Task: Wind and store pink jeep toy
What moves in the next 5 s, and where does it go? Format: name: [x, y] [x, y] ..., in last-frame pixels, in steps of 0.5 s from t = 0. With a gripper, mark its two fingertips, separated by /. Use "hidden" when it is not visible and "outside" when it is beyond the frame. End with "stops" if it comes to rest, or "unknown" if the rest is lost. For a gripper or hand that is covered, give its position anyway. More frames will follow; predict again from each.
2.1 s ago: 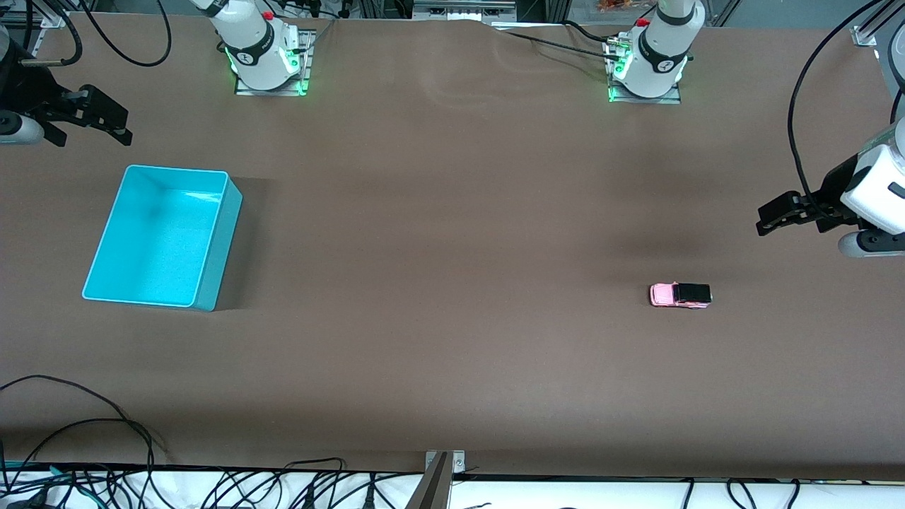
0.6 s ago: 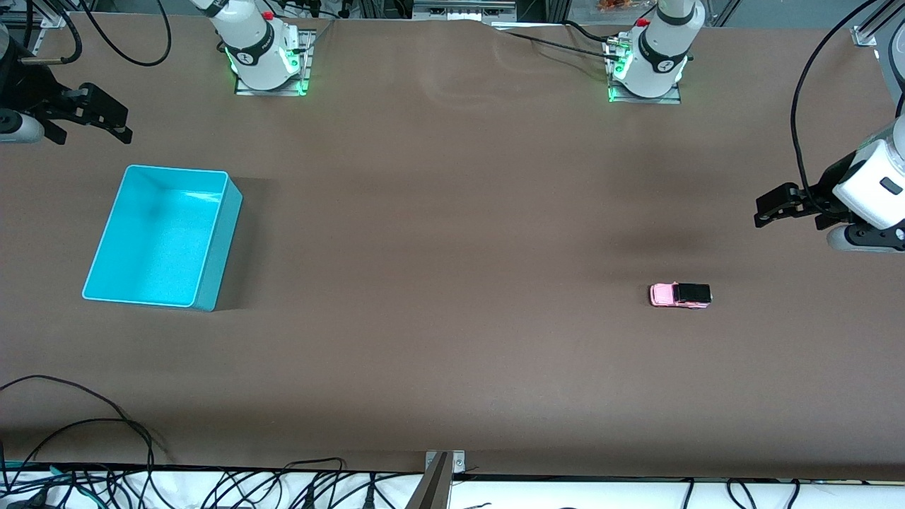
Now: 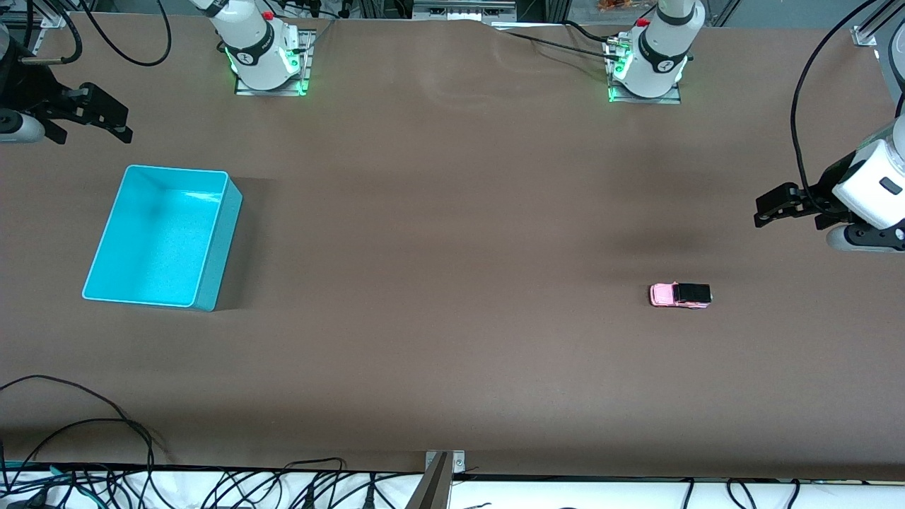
robot's left gripper: [759, 221]/[815, 223] [759, 220]/[815, 223] [759, 220]/[815, 222] [759, 220]/[815, 222] [759, 220]/[815, 222] [759, 220]/[815, 222] [757, 220]/[812, 222] [748, 233]/[797, 218] [726, 258]/[754, 221] [715, 290]/[721, 245] [707, 307]/[705, 265]

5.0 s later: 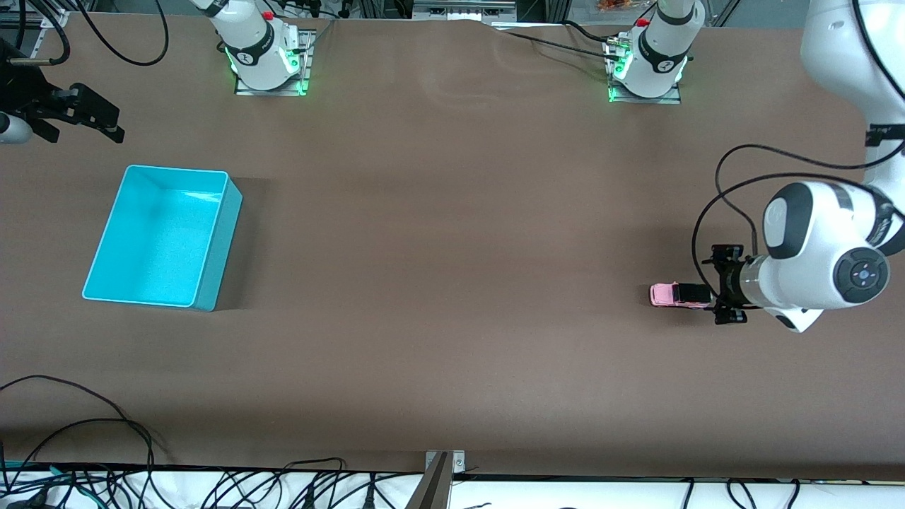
pink toy jeep: [680, 296] [680, 296] [680, 296] [668, 293] [648, 288] [628, 283] [616, 279] [611, 276] [645, 279] [688, 283] [693, 282]
robot's left gripper: [707, 307]/[705, 265] [693, 311]/[690, 272] [686, 309]/[682, 272] [685, 302]/[683, 276] [687, 303]/[683, 283] [632, 291]/[630, 270] [610, 284]/[608, 265] [614, 284]/[612, 265] [649, 288]/[647, 268] [699, 291]/[697, 272] [713, 293]/[711, 270]

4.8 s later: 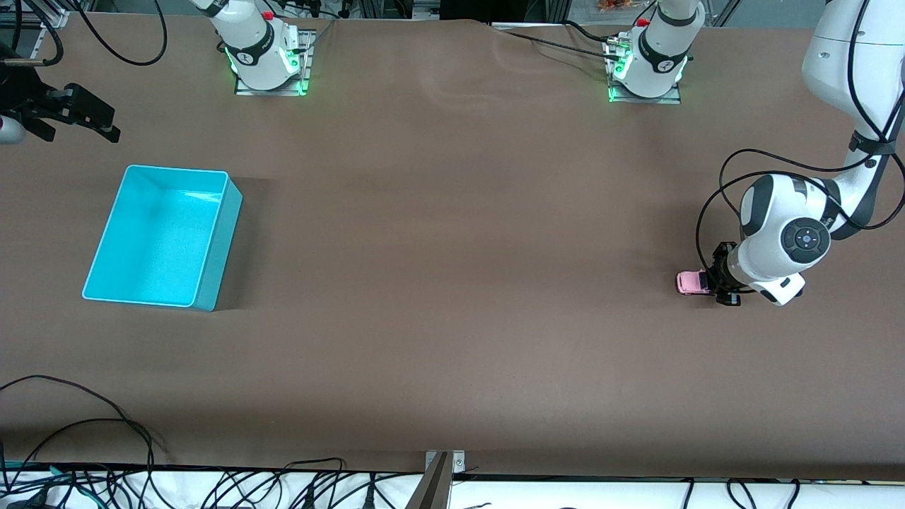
pink toy jeep: [707, 283] [673, 282] [639, 280] [575, 279] [470, 275] [361, 270] [315, 267] [269, 265] [250, 264] stops
robot's left gripper: [713, 291]/[711, 272] [723, 303]/[720, 268] [759, 296]/[761, 255] [748, 301]/[771, 263] [736, 300]/[780, 277] [737, 271]/[789, 259] [767, 248]/[820, 242] [763, 244]/[817, 239] [745, 232]/[799, 226] [731, 216]/[786, 210] [733, 214]/[788, 212]
robot's right gripper: [56, 137]/[115, 137] [56, 137]/[115, 137] [56, 137]/[115, 137] [56, 137]/[115, 137] [56, 137]/[115, 137] [56, 137]/[115, 137] [56, 137]/[115, 137] [57, 137]/[116, 137] [73, 160]/[129, 160] [122, 195]/[162, 219] [185, 221]/[201, 260]

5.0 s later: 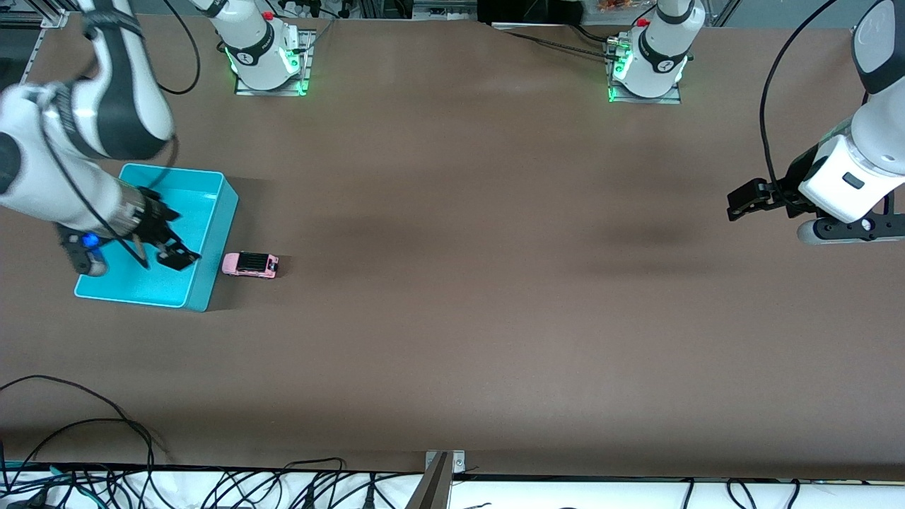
pink toy jeep: [250, 264] [250, 264] [250, 264] [250, 264] [242, 263] [199, 254] [157, 245] [152, 238] [169, 239] [178, 239] [178, 239]
robot's right gripper: [185, 221]/[201, 260] [230, 250]/[228, 290] [254, 245]/[249, 281] [257, 250]/[253, 277] [255, 256]/[251, 274] [224, 253]/[222, 274] [160, 235]/[159, 257] [153, 224]/[153, 245] [177, 226]/[176, 245] [172, 220]/[170, 256] [133, 210]/[140, 252]

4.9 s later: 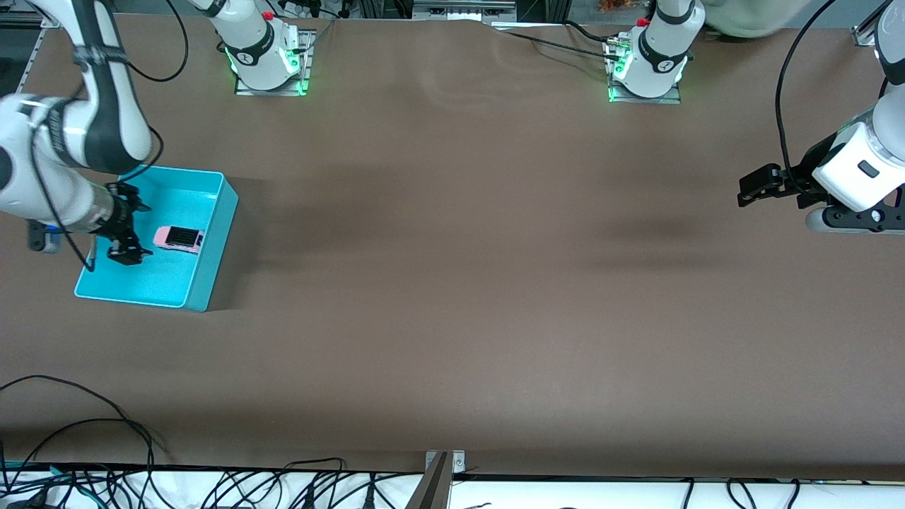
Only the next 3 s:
robot's right gripper: [143, 212]/[146, 253] [95, 205]/[120, 244] [67, 198]/[114, 217] [45, 173]/[98, 183] [62, 163]/[115, 170] stops

